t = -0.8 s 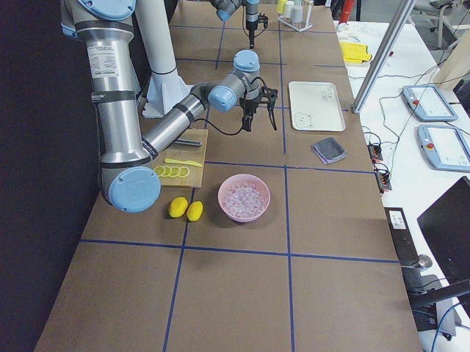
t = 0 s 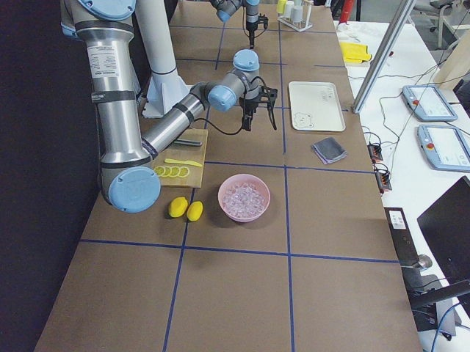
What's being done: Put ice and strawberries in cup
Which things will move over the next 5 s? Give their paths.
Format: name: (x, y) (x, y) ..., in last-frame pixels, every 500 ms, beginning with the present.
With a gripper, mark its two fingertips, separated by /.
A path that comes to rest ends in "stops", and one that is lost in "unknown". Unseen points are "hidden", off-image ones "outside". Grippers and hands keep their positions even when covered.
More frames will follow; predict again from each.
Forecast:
robot's left gripper: (250, 41)/(250, 49) (250, 43)/(250, 48) (250, 44)/(250, 47) (251, 43)/(251, 46) (257, 54)/(257, 56) (253, 69)/(254, 71) (253, 83)/(253, 86) (251, 85)/(251, 88) (250, 84)/(250, 89) (254, 75)/(254, 81) (261, 40)/(257, 47)
robot's right gripper: (253, 113)/(249, 130) (253, 113)/(249, 130) (253, 113)/(249, 130) (253, 112)/(248, 129) (252, 121)/(248, 138) (250, 135)/(248, 153) (250, 138)/(248, 157) (250, 138)/(248, 157) (249, 137)/(247, 157) (251, 139)/(249, 159) (262, 171)/(263, 193)

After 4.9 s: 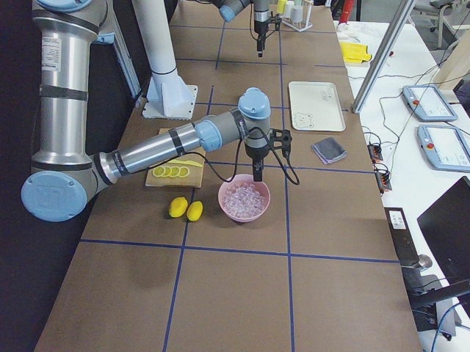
robot's left gripper: (260, 51)/(257, 58) (263, 14)/(258, 20) outside outside outside outside outside outside stops
robot's right gripper: (259, 158)/(259, 180) (260, 195)/(263, 220) (252, 214)/(256, 240) (250, 215)/(254, 241) (248, 208)/(252, 234) (241, 210)/(245, 235) stops

